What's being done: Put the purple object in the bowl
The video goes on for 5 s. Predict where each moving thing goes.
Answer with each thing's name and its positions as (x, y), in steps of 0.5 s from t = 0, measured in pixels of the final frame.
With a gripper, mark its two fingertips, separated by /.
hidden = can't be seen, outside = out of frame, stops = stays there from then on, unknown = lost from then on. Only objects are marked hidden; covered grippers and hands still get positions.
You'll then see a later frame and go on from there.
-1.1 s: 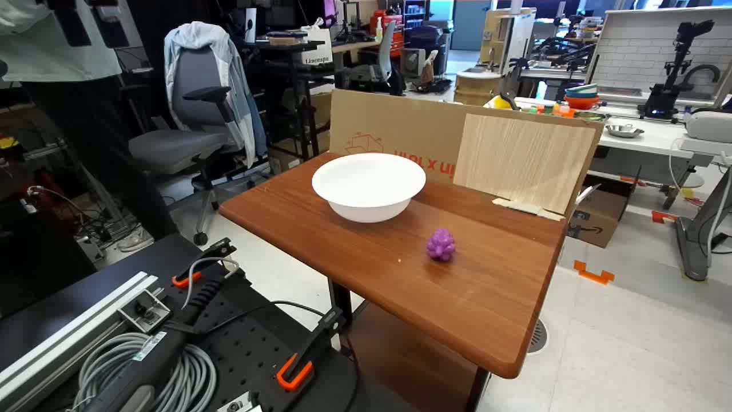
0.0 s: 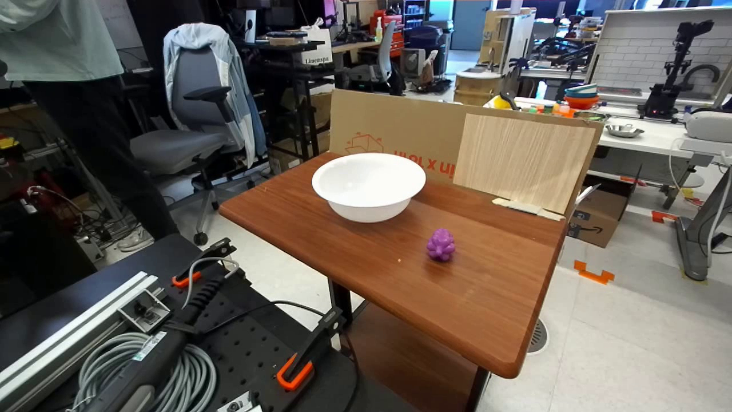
purple toy grapes: (440, 245) (440, 245) (440, 245) (440, 245) (440, 245) (440, 245) (440, 245) (440, 245) (439, 234) (432, 194) (426, 153)
gripper: (252, 7)/(197, 21) (404, 5)/outside (436, 1)/outside (431, 34)/(351, 32) (505, 153)/(430, 139) (530, 198)/(463, 179) (495, 214)/(441, 194) (478, 238)/(427, 215) (475, 260)/(426, 235) (460, 262)/(433, 247) (453, 200)/(426, 189)

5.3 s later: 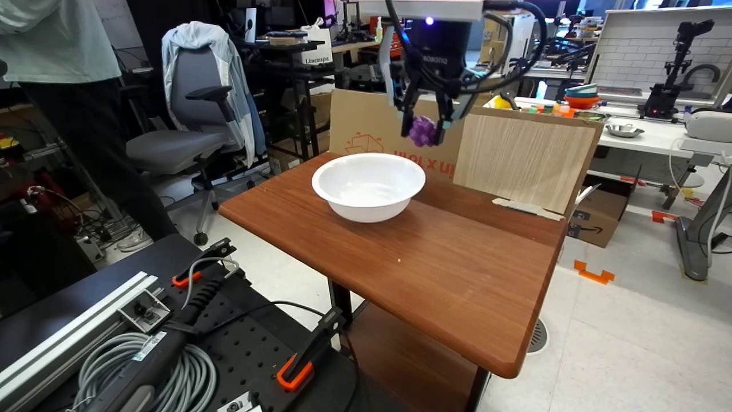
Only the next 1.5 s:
purple toy grapes: (422, 132) (406, 152) (390, 172) (375, 191)
gripper: (436, 144)/(407, 137) (363, 132)/(338, 123) (373, 172)/(351, 160) (390, 184)/(364, 169)

